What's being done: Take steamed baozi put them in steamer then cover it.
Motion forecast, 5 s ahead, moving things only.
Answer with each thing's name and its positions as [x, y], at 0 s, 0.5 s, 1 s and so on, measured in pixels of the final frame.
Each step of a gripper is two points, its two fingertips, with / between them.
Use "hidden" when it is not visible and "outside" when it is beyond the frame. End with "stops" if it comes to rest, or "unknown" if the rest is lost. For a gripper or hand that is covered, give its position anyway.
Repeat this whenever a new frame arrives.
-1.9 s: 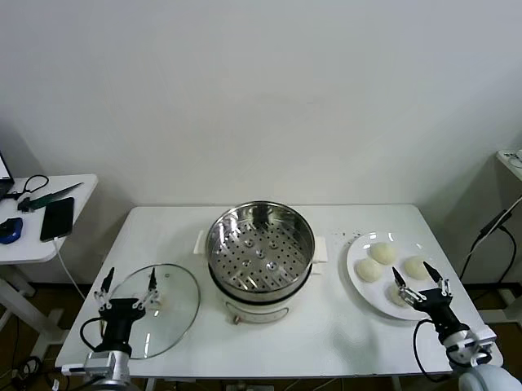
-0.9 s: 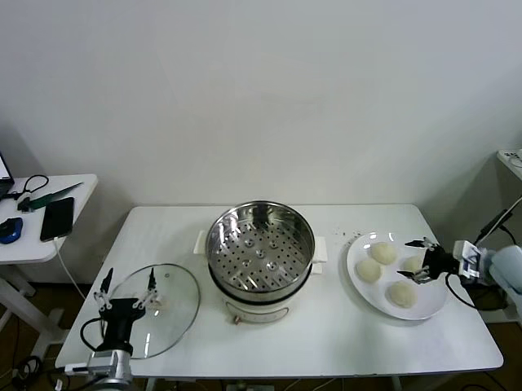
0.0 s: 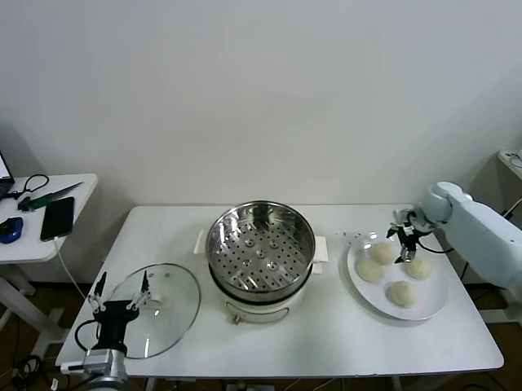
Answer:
white steamed baozi: [383, 253] [383, 253] [382, 253] [384, 245] [363, 209] [311, 192] [280, 201] [269, 218] [260, 231] stops
robot's left gripper: [105, 273]/[144, 271] [104, 276]/[144, 274] [103, 276]/[143, 274] [103, 277]/[143, 275] [106, 280]/[145, 278] [109, 285]/[148, 284] [104, 292]/[144, 291] [102, 297]/[142, 295] [100, 302]/[140, 300] [102, 301]/[142, 299] [105, 294]/[146, 292]
robot's right gripper: [389, 241]/[397, 266] [384, 243]/[394, 268] [384, 247]/[393, 268] [383, 237]/[393, 257] [352, 192]/[366, 212] [285, 185]/[308, 198] [250, 213]/[276, 215] [249, 231]/[274, 229] [247, 231]/[277, 229] [274, 205]/[304, 212] [349, 202]/[367, 229]

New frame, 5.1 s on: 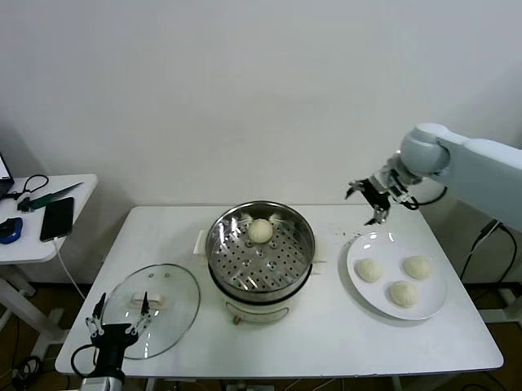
white steamed baozi: [369, 270] [369, 270] [369, 270] [369, 270] [367, 252] [340, 212] [289, 200] [253, 227] [238, 248] [238, 255] [238, 256]
robot's left gripper: [104, 293]/[145, 292] [99, 297]/[140, 295] [101, 300]/[141, 298] [101, 302]/[141, 300] [102, 302]/[142, 300] [110, 301]/[150, 299] [114, 297]/[155, 298] [112, 299]/[153, 300] stops
robot's right gripper: [359, 211]/[374, 239] [376, 248]/[385, 275] [370, 258]/[377, 285] [369, 263]/[375, 286] [369, 247]/[374, 269] [337, 189]/[342, 211] [272, 191]/[278, 215] [241, 221]/[248, 245] [236, 243]/[244, 267] [235, 244]/[245, 272] [263, 225]/[275, 253]

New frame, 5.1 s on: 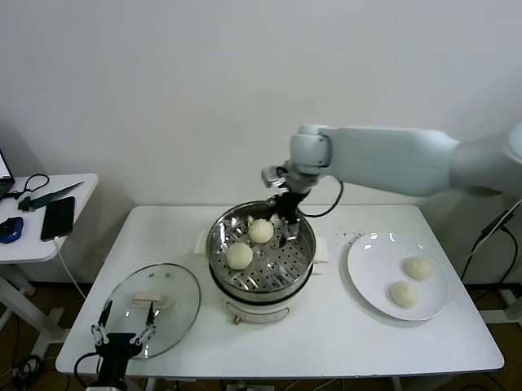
white steamed baozi: [403, 294] [403, 294] [403, 294] [403, 294] [403, 294] [398, 280] [391, 262] [348, 263] [304, 264] [268, 267] [264, 275]
robot's left gripper: [111, 301]/[151, 302] [110, 300]/[150, 300] [107, 302]/[148, 302] [108, 304]/[148, 304] [109, 306]/[149, 306] [108, 307]/[149, 307] [109, 308]/[149, 308] [106, 309]/[147, 309] stops
robot's right gripper: [277, 221]/[289, 249] [350, 230]/[362, 259] [394, 266]/[407, 296] [407, 283]/[420, 313] [400, 282]/[413, 311] [401, 285]/[413, 309] [382, 254]/[399, 275] [325, 212]/[350, 224] [273, 240]/[300, 243] [255, 273]/[283, 271] [250, 276]/[283, 273]

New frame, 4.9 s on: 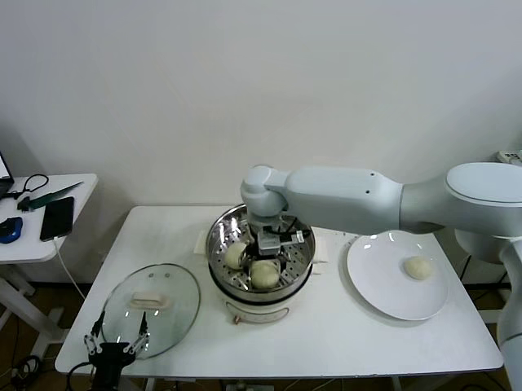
white steamed baozi: [418, 267] [418, 267] [418, 267] [418, 267] [418, 267] [418, 267] [418, 267] [415, 261] [399, 231] [352, 190] [299, 198]
robot's left gripper: [104, 312]/[144, 311] [105, 310]/[145, 310] [109, 304]/[149, 305] [106, 304]/[147, 304] [105, 308]/[146, 308] [107, 311]/[147, 311] [107, 313]/[147, 314] [106, 313]/[147, 314] [111, 311]/[151, 312] [123, 305]/[162, 307] [130, 298]/[168, 302]
robot's right gripper: [250, 277]/[283, 275] [254, 249]/[288, 251] [309, 200]/[332, 223] [379, 218]/[390, 246] [409, 245]/[419, 272] [417, 254]/[427, 280] [417, 257]/[427, 283] [416, 260]/[425, 283] [402, 231]/[409, 252] [350, 179]/[355, 201] [296, 190]/[303, 212]

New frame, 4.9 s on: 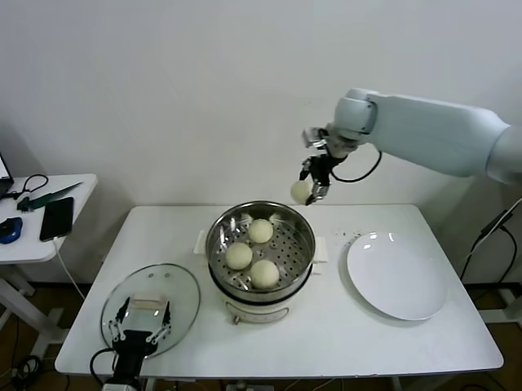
white steamed baozi: [303, 192] [286, 222] [285, 241] [282, 248] stops
robot's left gripper: [129, 298]/[168, 302] [130, 298]/[168, 301] [130, 298]/[169, 302] [131, 299]/[169, 303] [131, 298]/[169, 301] [127, 295]/[165, 298] [122, 287]/[162, 291] [118, 279]/[155, 292] [138, 281]/[152, 302] [142, 282]/[149, 303] [143, 273]/[149, 292]
robot's right gripper: [303, 184]/[309, 207] [288, 214]/[295, 237] [286, 233]/[292, 256] [283, 235]/[289, 262] [285, 223]/[292, 252] [291, 196]/[293, 226] [314, 173]/[299, 201] [357, 187]/[333, 205] [390, 222]/[364, 234] [406, 244]/[378, 253] [408, 251]/[381, 260]

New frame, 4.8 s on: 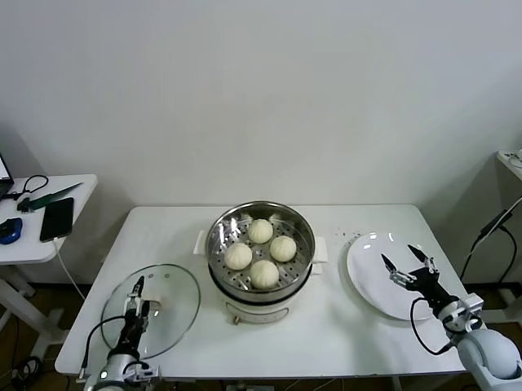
glass lid with white handle: [151, 311] [150, 311] [149, 310] [137, 303] [126, 280] [155, 256] [209, 242] [237, 239] [248, 243] [259, 246] [261, 247]
robot's left gripper: [142, 277]/[149, 297] [143, 272]/[150, 289] [148, 277]/[151, 284] [143, 274]/[144, 276] [114, 251]/[115, 253] [143, 222]/[145, 224] [201, 207]/[202, 209] [252, 205]/[252, 207] [262, 212]/[263, 214] [263, 215]/[264, 217] [263, 213]/[264, 219]

